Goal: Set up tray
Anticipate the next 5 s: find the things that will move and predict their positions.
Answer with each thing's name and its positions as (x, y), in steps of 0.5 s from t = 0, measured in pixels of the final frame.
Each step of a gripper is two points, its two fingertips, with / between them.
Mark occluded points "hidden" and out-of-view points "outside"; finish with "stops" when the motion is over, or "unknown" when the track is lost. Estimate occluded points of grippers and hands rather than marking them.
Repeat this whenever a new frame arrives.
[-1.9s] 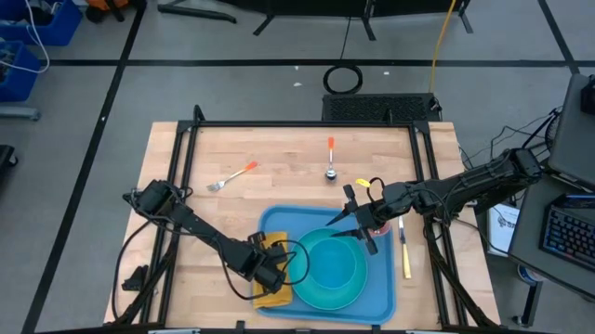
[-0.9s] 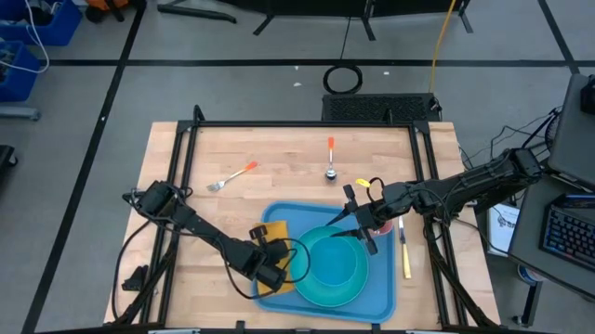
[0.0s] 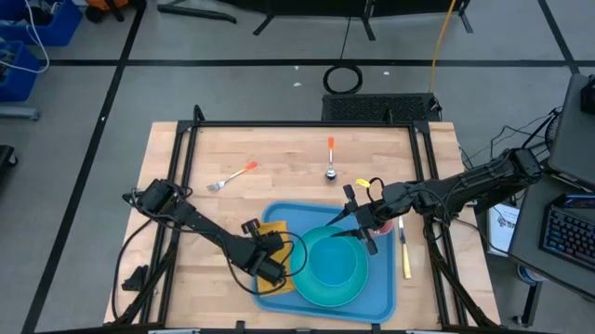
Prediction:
robot's left gripper: (268, 240)/(268, 240) (276, 235)/(276, 235) (281, 235)/(281, 235) (284, 236)/(284, 236) (275, 235)/(275, 235) (278, 238)/(278, 238) (279, 239)/(279, 239) (280, 240)/(280, 241) (278, 233)/(279, 235) (253, 237)/(255, 238) (248, 251)/(248, 251)

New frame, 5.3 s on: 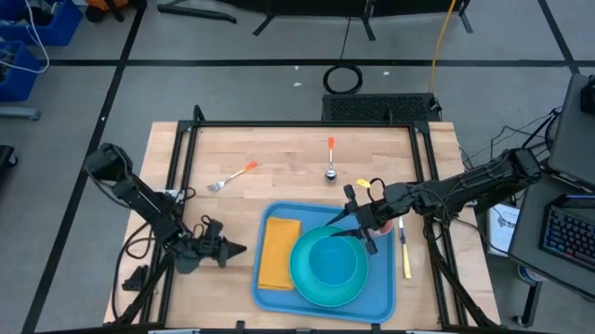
robot's left gripper: (246, 249)/(246, 249) (245, 251)/(245, 251) (248, 249)/(250, 250) (249, 245)/(253, 248) (251, 244)/(256, 246) (257, 246)/(261, 248) (258, 246)/(262, 248) (259, 246)/(260, 247) (257, 246)/(258, 246) (255, 248)/(256, 248) (252, 249)/(253, 249)

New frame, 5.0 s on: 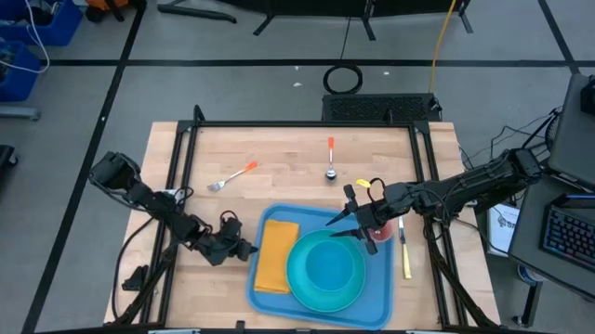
blue tray: (322, 266) (319, 268) (316, 269) (313, 270) stops
folded yellow napkin: (276, 257) (273, 259) (270, 262) (267, 264) stops
green plate: (325, 271) (323, 273) (320, 274) (318, 276) stops
turquoise bowl: (329, 266) (326, 268) (323, 269) (321, 270) stops
pink cup: (379, 229) (376, 229) (372, 230) (369, 230) stops
robot's left gripper: (252, 249)/(253, 249) (249, 252)/(249, 252) (244, 255)/(245, 255) (241, 257)/(242, 257) (240, 258)/(241, 258) (239, 257)/(240, 257) (238, 258)/(239, 258) (240, 253)/(242, 254) (241, 250)/(243, 252) (244, 247)/(244, 251) (246, 255)/(246, 259)
robot's right gripper: (329, 235)/(326, 225) (329, 235)/(326, 225) (329, 235)/(326, 225) (329, 235)/(326, 225) (329, 235)/(326, 225) (329, 235)/(326, 225) (329, 235)/(326, 226) (330, 235)/(327, 226) (329, 233)/(326, 224) (331, 239)/(331, 237) (355, 278)/(355, 278)

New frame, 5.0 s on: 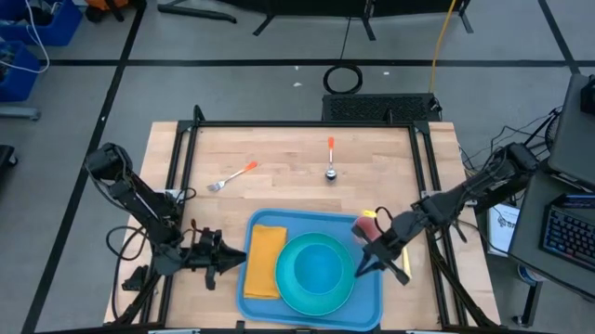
robot's left gripper: (246, 255)/(246, 259) (251, 266)/(251, 268) (246, 305)/(246, 305) (251, 329)/(251, 329) (250, 328)/(250, 328) (247, 332)/(247, 332) outside (256, 330)/(256, 330) (257, 329)/(257, 329) (258, 323)/(258, 323) (258, 320)/(258, 320)
robot's right gripper: (355, 278)/(355, 278) (365, 295)/(365, 295) (371, 323)/(371, 323) outside outside outside outside outside outside (362, 330)/(362, 330) (360, 326)/(360, 326)

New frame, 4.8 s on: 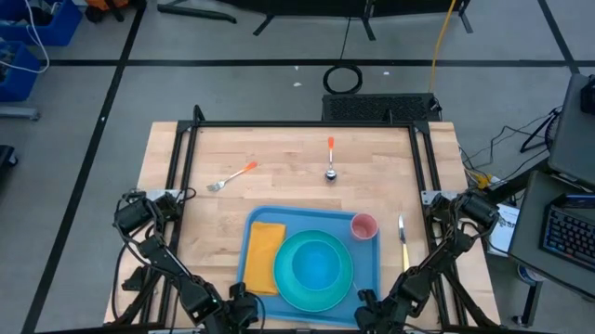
blue tray: (309, 265) (307, 263) (304, 258) (302, 256) stops
green plate: (313, 271) (311, 267) (309, 263) (306, 260) stops
turquoise bowl: (316, 265) (314, 263) (311, 257) (309, 255) stops
pink cup: (363, 226) (361, 223) (356, 216) (354, 214) stops
robot's left gripper: (258, 320)/(258, 320) (260, 318)/(260, 318) (261, 318)/(261, 318) (262, 314)/(262, 314) (265, 312)/(265, 313) (271, 316)/(271, 316) (265, 292)/(266, 295) (268, 283)/(269, 287) (263, 266)/(265, 269) (255, 253)/(257, 256) (247, 251)/(249, 254)
robot's right gripper: (360, 328)/(360, 328) (359, 322)/(359, 322) (358, 318)/(358, 318) (356, 314)/(356, 314) (355, 314)/(355, 314) (357, 325)/(356, 323) (360, 293)/(360, 284) (358, 312)/(356, 303) (365, 272)/(369, 261) (388, 247)/(398, 241) (403, 249)/(414, 244)

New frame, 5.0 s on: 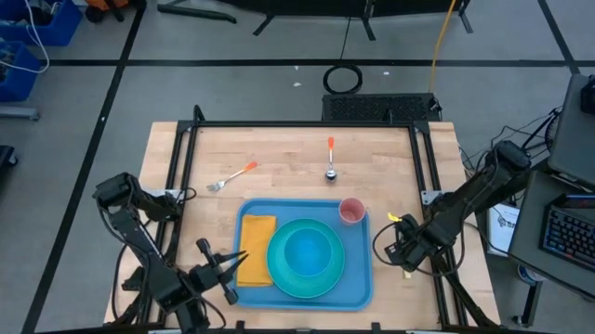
yellow-handled knife: (403, 247) (403, 247) (403, 247) (404, 248) (399, 248) (392, 248) (382, 248) (365, 247) (338, 253) (314, 255) (305, 243)
robot's left gripper: (247, 251)/(249, 254) (245, 246)/(247, 249) (245, 245)/(247, 248) (245, 245)/(247, 248) (247, 242)/(248, 245) (247, 242)/(248, 245) (246, 242)/(248, 245) (246, 244)/(247, 247) (255, 251)/(257, 254) (268, 260)/(269, 263) (280, 260)/(282, 263)
robot's right gripper: (403, 249)/(414, 244) (402, 252)/(412, 248) (404, 253)/(410, 250) (405, 251)/(407, 250) (403, 250)/(404, 250) (395, 254)/(396, 254) (385, 255)/(387, 255) (368, 256)/(369, 255) (337, 257)/(338, 255) (311, 263)/(311, 261) (303, 247)/(303, 245)

